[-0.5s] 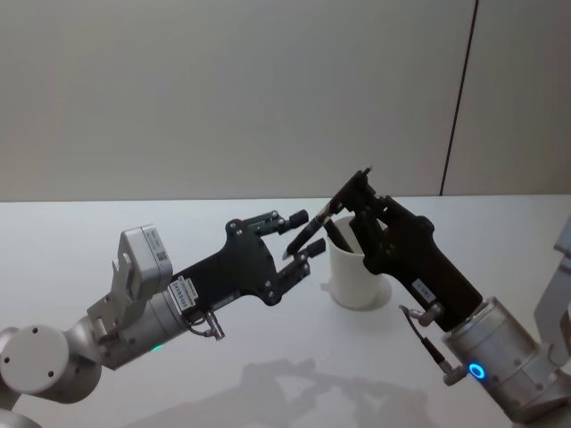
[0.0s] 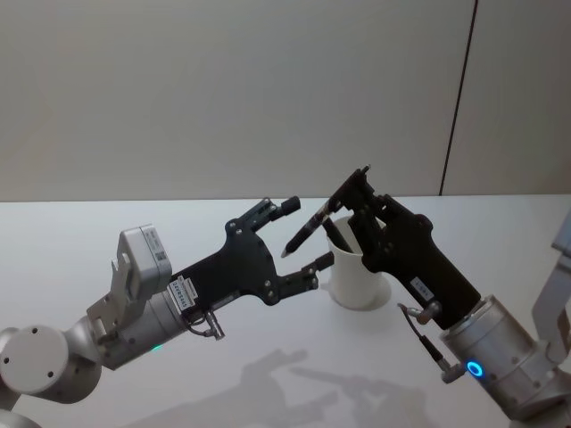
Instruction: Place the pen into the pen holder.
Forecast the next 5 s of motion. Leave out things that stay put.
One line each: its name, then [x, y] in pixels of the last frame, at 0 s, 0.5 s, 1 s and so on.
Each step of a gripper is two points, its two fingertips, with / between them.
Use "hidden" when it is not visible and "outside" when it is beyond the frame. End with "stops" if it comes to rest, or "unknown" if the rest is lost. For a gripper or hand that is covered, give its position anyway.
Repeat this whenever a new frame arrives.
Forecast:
black pen: [326, 211] [345, 202] [364, 193] [383, 187] [402, 181] [422, 176] [408, 177] [390, 207] [373, 237] [356, 267] [356, 267]
robot's right gripper: [344, 189]/[351, 186] [350, 186]/[357, 183] [369, 179]/[377, 175] [404, 162]/[413, 159] [432, 152]/[442, 150] [426, 155]/[435, 153] [410, 157]/[419, 155] [396, 164]/[405, 161] [372, 171]/[404, 162] [360, 176]/[414, 161] [361, 176]/[415, 160]

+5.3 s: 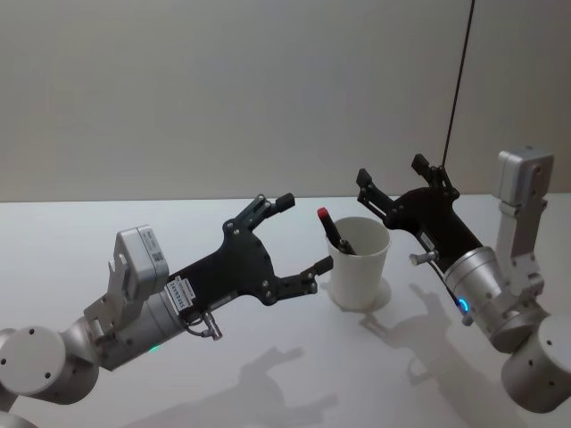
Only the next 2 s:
robot's left gripper: [292, 200]/[329, 260] [291, 198]/[329, 257] [284, 193]/[328, 243] [273, 194]/[322, 235] [257, 198]/[310, 233]
robot's right gripper: [361, 176]/[415, 160] [369, 182]/[423, 166] [400, 212]/[456, 196] [429, 244]/[488, 226] [438, 255]/[497, 236]

